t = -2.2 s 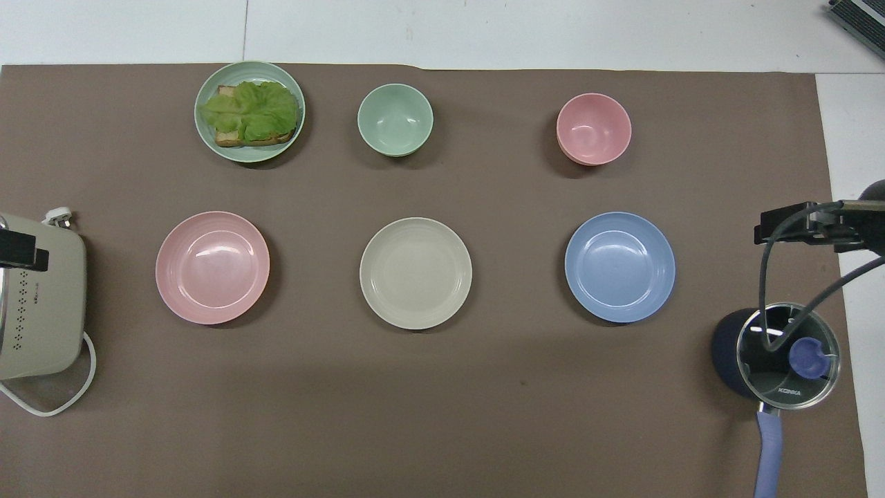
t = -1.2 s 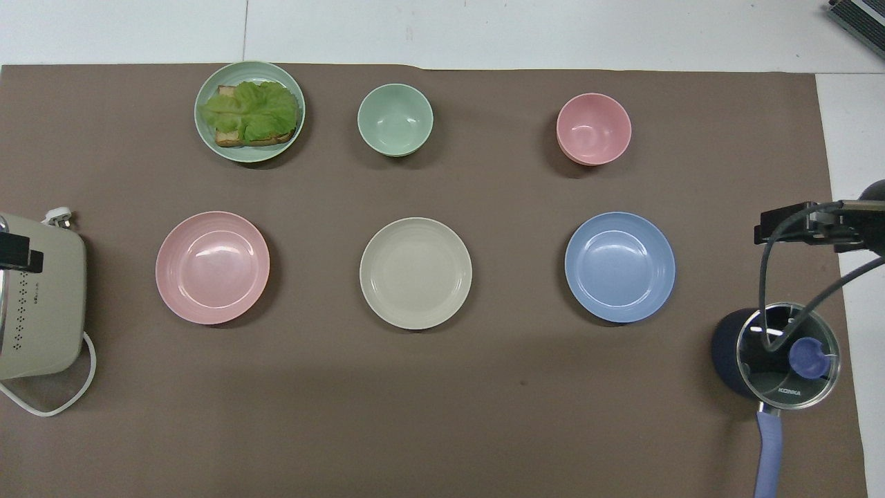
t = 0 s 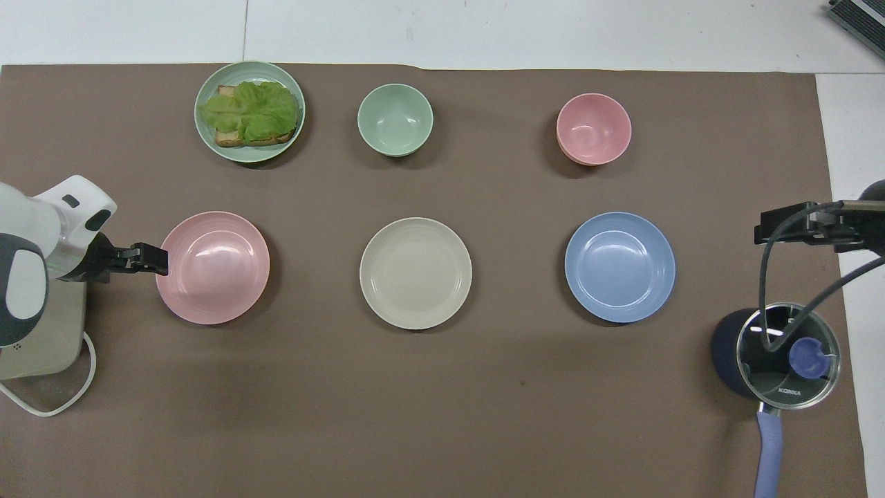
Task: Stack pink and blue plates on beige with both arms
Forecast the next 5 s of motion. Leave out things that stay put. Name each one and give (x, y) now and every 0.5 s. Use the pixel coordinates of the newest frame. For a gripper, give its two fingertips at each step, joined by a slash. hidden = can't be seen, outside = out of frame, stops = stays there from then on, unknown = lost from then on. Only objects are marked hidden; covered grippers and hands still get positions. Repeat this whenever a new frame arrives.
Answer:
pink plate: (212, 267) (212, 267) (212, 267) (213, 266) (212, 260) (272, 244) (374, 244) (416, 266) stops
robot's left gripper: (161, 267)/(106, 275) (178, 262)/(127, 270) (184, 270)/(139, 277) (165, 271)/(159, 272) (152, 264)/(150, 265) (206, 251)/(203, 252) (320, 250)/(318, 251) (362, 275)/(360, 276) (363, 275)/(360, 276) (379, 268)/(342, 280) (326, 256)/(276, 268)

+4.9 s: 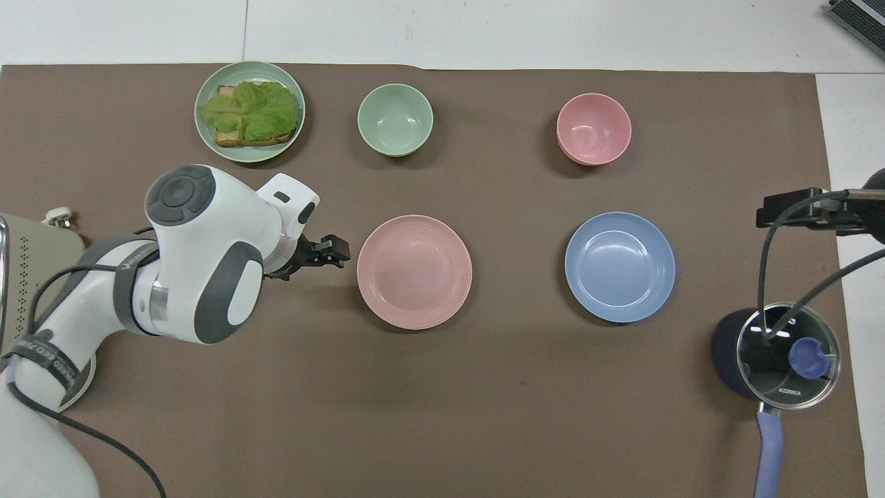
blue plate: (619, 267) (619, 267) (619, 267) (619, 267) (619, 267) (619, 267) (608, 252) (573, 241) (506, 246) (441, 259) (425, 268)
robot's left gripper: (337, 259)/(287, 271) (228, 232)/(174, 243) (165, 217)/(104, 223) (115, 213)/(45, 218) (94, 224)/(19, 229) stops
robot's right gripper: (838, 225)/(762, 218) (844, 243)/(772, 232) (765, 239)/(707, 231) (708, 244)/(657, 241) (691, 262)/(644, 260) (677, 263)/(653, 261) (670, 252)/(666, 252) (632, 233)/(629, 233) (571, 227)/(569, 228) (488, 249)/(485, 249) (481, 257)/(479, 258)

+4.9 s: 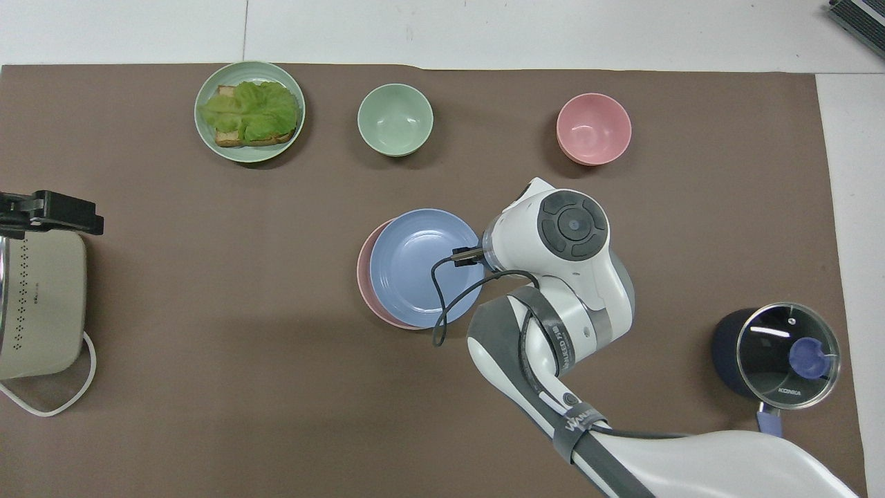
robot's right gripper: (482, 256)/(480, 256) (473, 260)/(470, 260) (473, 263)/(470, 264) (477, 264)/(474, 264) (470, 262)/(468, 262) (482, 262)/(458, 264) (538, 227)/(488, 228) (642, 207)/(585, 207) (671, 205)/(607, 199) (763, 220)/(690, 207) (845, 243)/(766, 231)

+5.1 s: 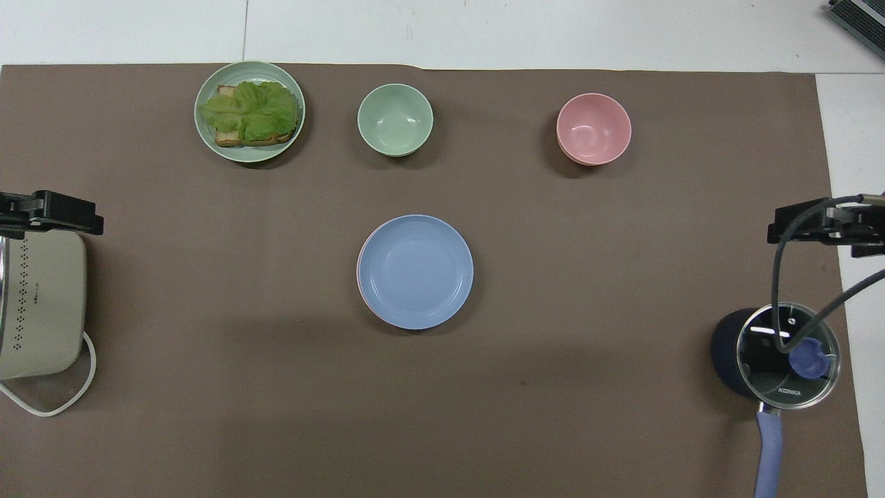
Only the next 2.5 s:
robot's right gripper: (853, 246)/(774, 234) (855, 246)/(775, 234) (855, 250)/(776, 244) (856, 252)/(777, 246) stops

